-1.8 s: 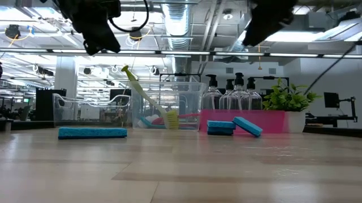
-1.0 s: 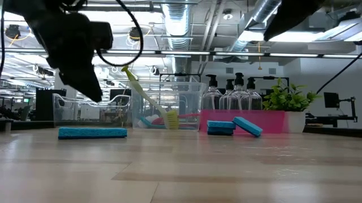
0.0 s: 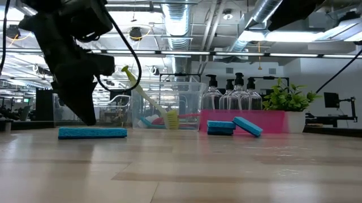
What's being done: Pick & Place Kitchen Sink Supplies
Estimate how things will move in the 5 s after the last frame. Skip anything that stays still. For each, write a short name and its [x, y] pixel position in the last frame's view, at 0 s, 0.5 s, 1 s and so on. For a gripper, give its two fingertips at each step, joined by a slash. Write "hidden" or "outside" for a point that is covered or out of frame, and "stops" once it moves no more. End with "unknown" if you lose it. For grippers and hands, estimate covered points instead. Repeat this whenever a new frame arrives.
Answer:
blue sponge: [93, 133] [105, 127] [116, 120] [146, 87] [143, 36] [124, 36] [107, 64] [102, 107] [92, 119] [90, 124] [90, 124]
left gripper: [89, 126]/[95, 122] [97, 123]/[102, 119] [104, 120]/[109, 116] [128, 89]/[132, 82] [131, 41]/[133, 37] [119, 38]/[121, 36] [105, 57]/[108, 55] [104, 74]/[107, 71] [111, 72]/[116, 70] [130, 55]/[134, 49] [141, 49]/[143, 42]
right gripper: [270, 31]/[268, 28] [270, 31]/[268, 28] [270, 31]/[268, 28] [270, 30]/[268, 27] [261, 23]/[260, 20] [249, 17]/[248, 14] [237, 16]/[234, 10] [226, 25]/[217, 9] [223, 24]/[216, 4] [230, 32]/[218, 15] [256, 67]/[241, 63]

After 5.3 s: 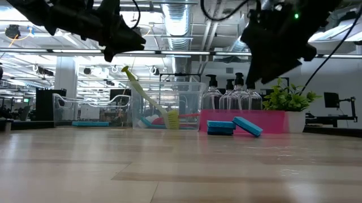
blue sponge: [248, 126] [248, 126] [248, 126] [248, 126] [248, 126] [248, 128] [250, 132] [230, 112] [216, 75] [219, 63] [224, 70]
blue sponge: [221, 125] [221, 125] [221, 125] [221, 125] [221, 125] [224, 124] [236, 121] [220, 100] [205, 68] [206, 60] [211, 68]
blue sponge: [220, 131] [220, 131] [220, 131] [220, 131] [220, 131] [219, 131] [211, 131] stops
right gripper: [263, 83]/[248, 87] [251, 115]/[249, 109] [241, 109]/[239, 105] [234, 108]/[233, 105] [238, 125]/[239, 120] [247, 137]/[249, 130] [248, 138]/[250, 130] [234, 112]/[236, 105] [222, 66]/[225, 62] [223, 51]/[227, 48] [228, 59]/[231, 56]

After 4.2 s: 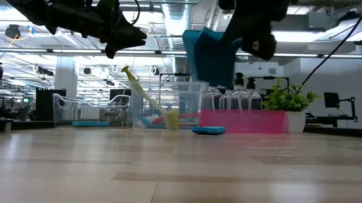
blue sponge: [215, 58] [221, 66] [226, 73] [228, 76] [220, 58] [212, 42] [188, 30] [177, 25] [174, 27] [175, 34] [176, 41]
blue sponge: [203, 55] [208, 63] [214, 71] [216, 74] [209, 74] [217, 119] [213, 136] stops
left gripper: [146, 43]/[147, 37] [146, 43]/[147, 36] [146, 43]/[147, 36] [146, 42]/[147, 35] [147, 40]/[147, 32] [147, 39]/[147, 32] [146, 39]/[147, 31] [146, 38]/[147, 28] [148, 38]/[149, 26] [151, 40]/[153, 24] [155, 41]/[157, 23]
right gripper: [220, 46]/[224, 43] [225, 55]/[229, 51] [230, 63]/[233, 59] [233, 64]/[237, 60] [232, 39]/[235, 36] [225, 19]/[228, 18] [199, 9]/[204, 11] [184, 12]/[189, 16] [178, 19]/[182, 23] [178, 28]/[182, 32] [179, 37]/[182, 40]

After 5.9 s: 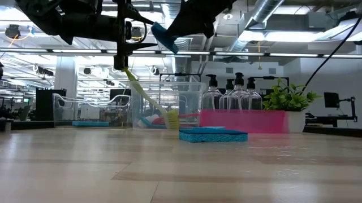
blue sponge: [165, 38] [160, 45] [158, 41] [157, 39] [156, 39] [156, 41] [156, 44] [154, 47] [137, 30] [111, 45] [108, 67]
left gripper: [158, 45]/[158, 25] [158, 46]/[159, 27] [157, 44]/[159, 31] [155, 40]/[156, 34] [154, 40]/[155, 36] [155, 42]/[156, 38] [155, 46]/[157, 40] [153, 48]/[155, 43] [135, 27]/[137, 24] [111, 42]/[113, 39] [108, 58]/[111, 56]
right gripper: [166, 34]/[169, 37] [155, 45]/[158, 47] [154, 40]/[157, 44] [153, 39]/[157, 42] [150, 36]/[158, 41] [156, 29]/[166, 37] [179, 20]/[185, 28] [204, 12]/[208, 19] [223, 0]/[227, 0] outside [234, 2]/[236, 5]

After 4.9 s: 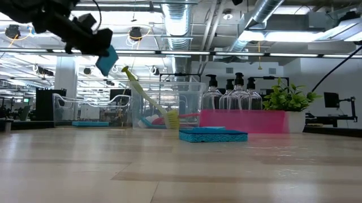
blue sponge: [107, 60] [112, 92] [117, 125] stops
blue sponge: [213, 136] [213, 136] [213, 136] [213, 136] [213, 136] [213, 136] [212, 135] [212, 134] [208, 120] [188, 60] [181, 54]
left gripper: [107, 56]/[110, 54] [109, 65]/[114, 62] [111, 73]/[118, 70] [120, 64]/[125, 60] [129, 55]/[132, 49] [137, 46]/[139, 39] [138, 46]/[139, 39] [138, 46]/[139, 38] [138, 46]/[139, 38] [138, 45]/[139, 35] [140, 41]/[139, 28]
right gripper: [234, 2]/[236, 5] outside outside outside outside [231, 96]/[222, 94] [233, 122]/[225, 118] [235, 137]/[229, 134] [233, 121]/[228, 118] [211, 61]/[208, 57] [201, 56]/[199, 52]

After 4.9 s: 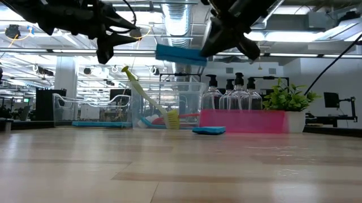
blue sponge: [182, 55] [177, 48] [175, 45] [174, 47] [174, 48] [173, 50] [158, 38] [125, 51] [105, 60] [107, 82] [109, 114]
left gripper: [137, 40]/[137, 28] [148, 46]/[148, 27] [154, 48]/[155, 31] [157, 47]/[158, 37] [160, 46]/[161, 43] [159, 47]/[161, 44] [147, 37]/[148, 34] [117, 48]/[119, 45] [99, 55]/[102, 52] [97, 56]/[102, 54] [93, 56]/[102, 55]
right gripper: [202, 57]/[200, 54] [198, 51]/[196, 48] [196, 49]/[194, 45] [196, 49]/[193, 45] [195, 49]/[192, 45] [208, 60]/[198, 50] [209, 60]/[201, 51] [206, 64]/[198, 55] stops

